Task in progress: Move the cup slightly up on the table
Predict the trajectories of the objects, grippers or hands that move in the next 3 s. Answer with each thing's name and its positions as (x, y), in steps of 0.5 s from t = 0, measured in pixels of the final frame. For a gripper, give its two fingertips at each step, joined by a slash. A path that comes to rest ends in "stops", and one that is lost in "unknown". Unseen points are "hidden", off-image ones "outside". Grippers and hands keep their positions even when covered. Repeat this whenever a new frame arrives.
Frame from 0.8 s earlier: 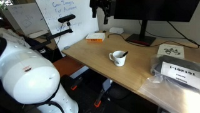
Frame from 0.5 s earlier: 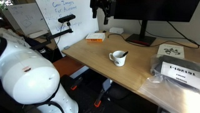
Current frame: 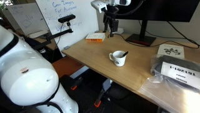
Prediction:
white mug: (118, 58) (118, 58) (119, 58) (119, 56) (117, 51) (116, 48) (117, 47)
black marker: (123, 56) (123, 56) (124, 55) (123, 54) (122, 49) (121, 45) (120, 44)
gripper: (112, 36)/(106, 30) (120, 50)/(118, 44) (121, 54)/(122, 48) (121, 55)/(122, 53) (121, 51)/(122, 51) (115, 44)/(115, 43) (117, 44)/(117, 43)

